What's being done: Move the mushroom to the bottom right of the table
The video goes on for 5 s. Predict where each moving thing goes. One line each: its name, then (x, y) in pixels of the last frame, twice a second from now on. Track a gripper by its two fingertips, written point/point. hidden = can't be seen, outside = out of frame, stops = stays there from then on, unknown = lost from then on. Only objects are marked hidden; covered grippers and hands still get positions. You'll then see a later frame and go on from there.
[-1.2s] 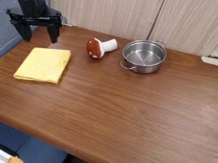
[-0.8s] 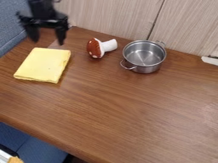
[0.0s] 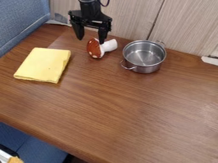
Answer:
plush mushroom with brown cap: (100, 47) (101, 48) (101, 48) (96, 36) (106, 47) (113, 60) (113, 84) (113, 107) (113, 121) (113, 119) (113, 118)
black robot gripper: (80, 40)/(101, 44) (85, 47)/(103, 53) (87, 48)/(101, 52) (82, 35)/(96, 39) (89, 45)/(105, 51) (95, 58)/(112, 65) (96, 80)/(111, 89) (97, 103)/(110, 113) (96, 114)/(109, 127) (93, 108)/(110, 126) (91, 104)/(110, 125)

